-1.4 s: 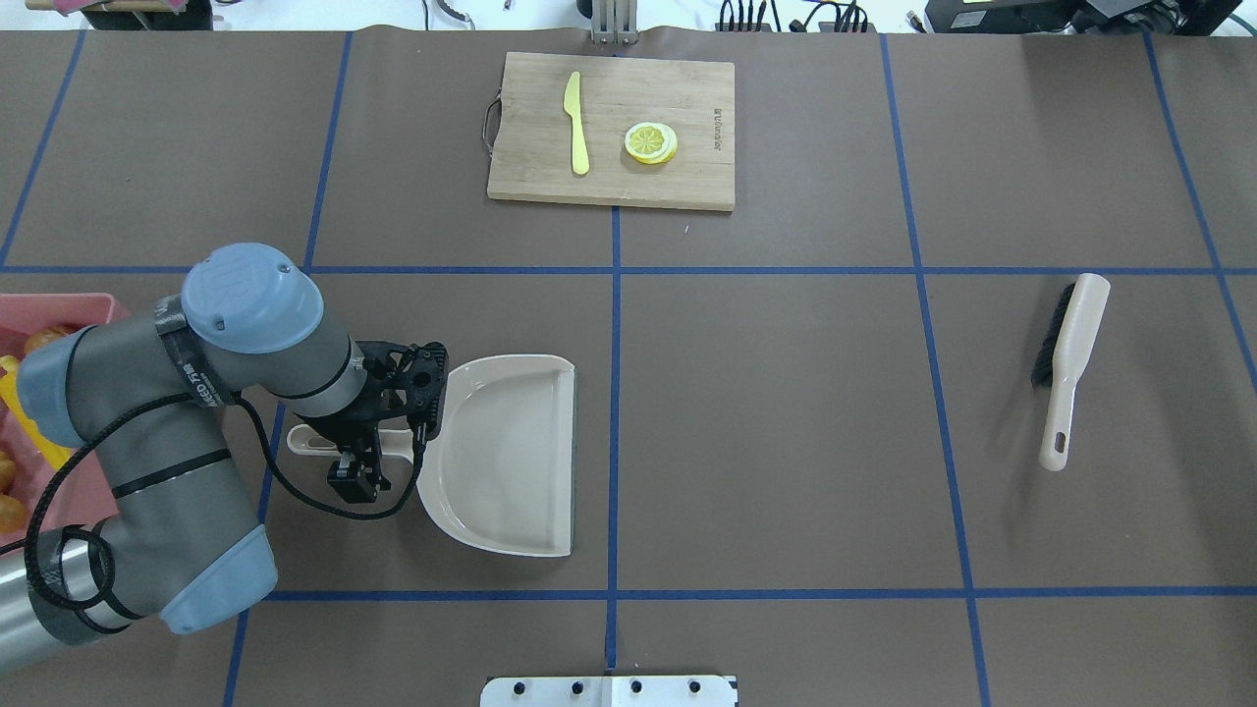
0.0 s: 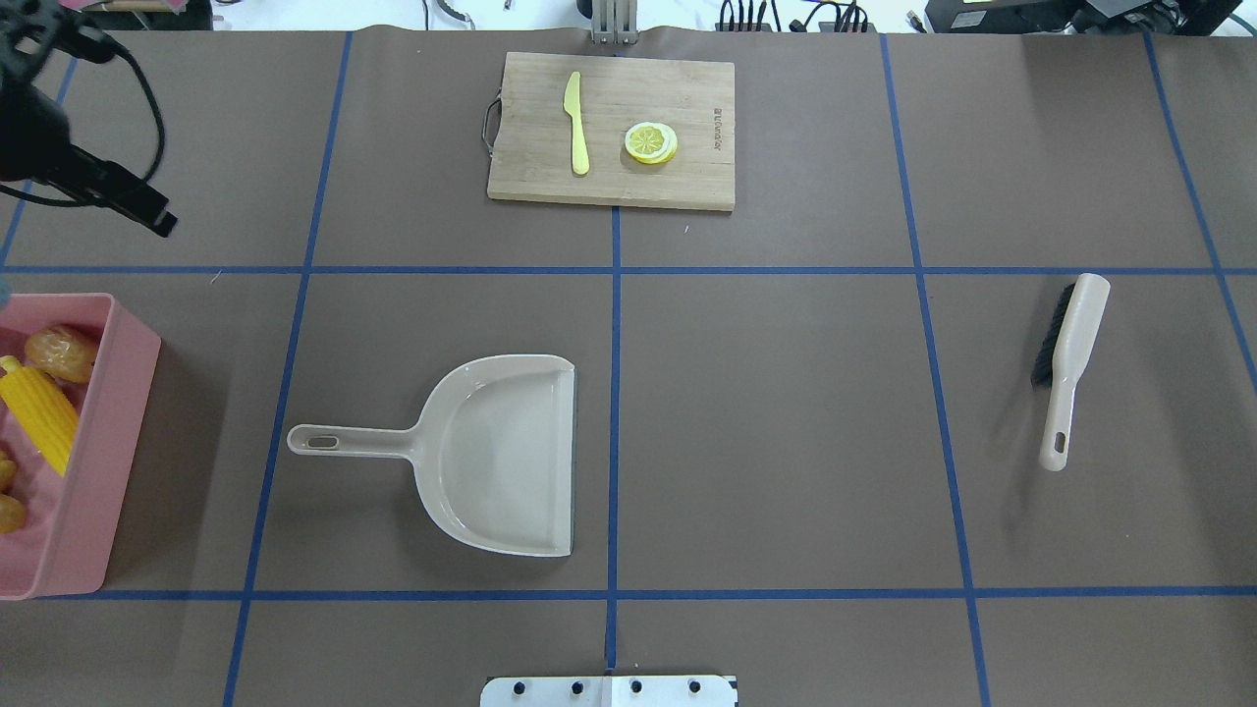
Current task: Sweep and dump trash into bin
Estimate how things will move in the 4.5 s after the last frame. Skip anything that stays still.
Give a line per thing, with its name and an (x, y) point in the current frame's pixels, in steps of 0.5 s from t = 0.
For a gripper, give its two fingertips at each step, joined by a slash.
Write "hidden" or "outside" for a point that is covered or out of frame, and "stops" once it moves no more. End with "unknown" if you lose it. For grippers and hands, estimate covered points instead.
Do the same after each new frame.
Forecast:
robot's left gripper: (20, 206)/(99, 225) outside outside outside outside outside outside outside outside outside

